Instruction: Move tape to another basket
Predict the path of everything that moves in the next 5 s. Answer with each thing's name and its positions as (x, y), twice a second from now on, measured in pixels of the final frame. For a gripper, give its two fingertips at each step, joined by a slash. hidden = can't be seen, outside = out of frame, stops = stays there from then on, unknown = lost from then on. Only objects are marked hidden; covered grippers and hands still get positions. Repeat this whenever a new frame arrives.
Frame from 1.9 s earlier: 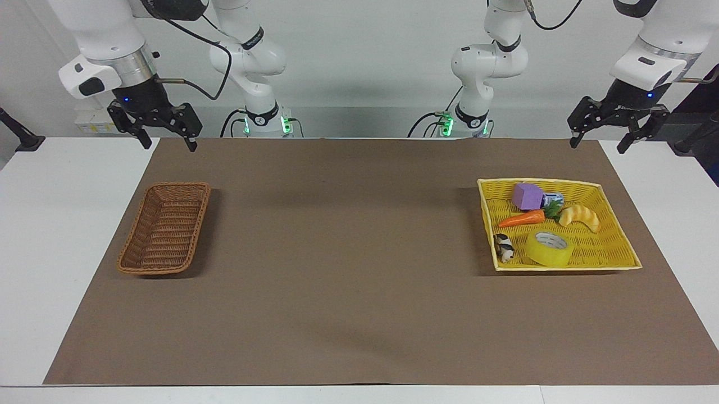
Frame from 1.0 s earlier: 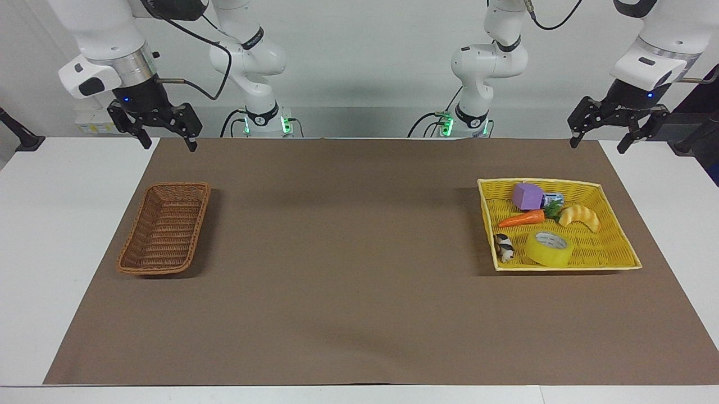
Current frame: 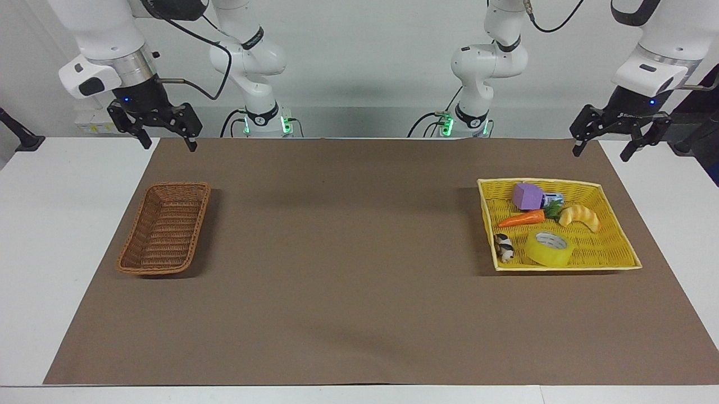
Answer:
yellow tape roll: (548, 249) (548, 249) (548, 249) (548, 249) (549, 249) (537, 244) (485, 223) (454, 222) (406, 220) (377, 218) (371, 219)
robot's left gripper: (578, 153)/(623, 157) (586, 187)/(629, 192) (569, 229)/(606, 234) (553, 245)/(584, 249) (565, 250)/(573, 251) (561, 231)/(569, 232) (491, 225)/(498, 227) (431, 227)/(438, 228) (398, 221)/(405, 222) (385, 219)/(392, 221) (383, 221)/(390, 222)
robot's right gripper: (150, 146)/(192, 148) (150, 146)/(192, 148) (150, 146)/(192, 148) (151, 146)/(193, 148) (171, 153)/(211, 153) (223, 175)/(260, 170) (266, 186)/(297, 176) (314, 204)/(344, 191) (337, 214)/(368, 202) (341, 221)/(371, 208) (348, 224)/(366, 217)

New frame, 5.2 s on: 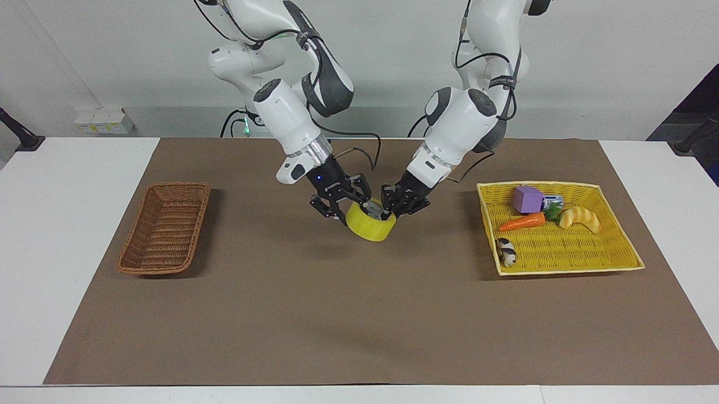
yellow tape roll: (371, 220) (368, 221) (369, 214) (370, 212) (370, 209) (371, 207) (372, 206) (340, 210) (274, 214) (214, 214) (175, 205)
robot's left gripper: (383, 221)/(389, 222) (371, 214)/(396, 218) (384, 208)/(415, 213) (397, 196)/(427, 203) (426, 178)/(459, 185) (471, 193)/(509, 196) (523, 190)/(565, 196) (534, 179)/(577, 185) (535, 178)/(578, 184) stops
robot's right gripper: (347, 225)/(366, 217) (348, 228)/(359, 224) (353, 222)/(362, 218) (353, 219)/(362, 215) (353, 219)/(362, 215) (353, 219)/(362, 215) (353, 219)/(362, 215) (288, 222)/(297, 220) (245, 221)/(255, 221) (183, 218)/(193, 217) (151, 209)/(161, 208)

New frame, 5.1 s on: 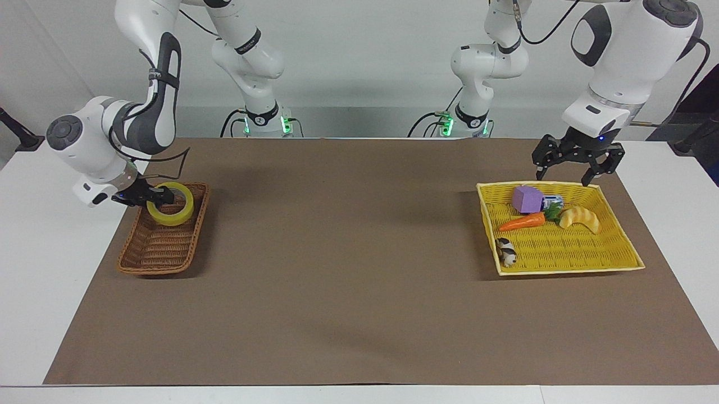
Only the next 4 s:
robot's right gripper: (151, 210)/(162, 209) (131, 211)/(165, 208) (122, 215)/(160, 215) (142, 200)/(183, 203) (153, 171)/(196, 171) (156, 163)/(198, 163) (155, 162)/(197, 163) (158, 156)/(199, 157) unknown

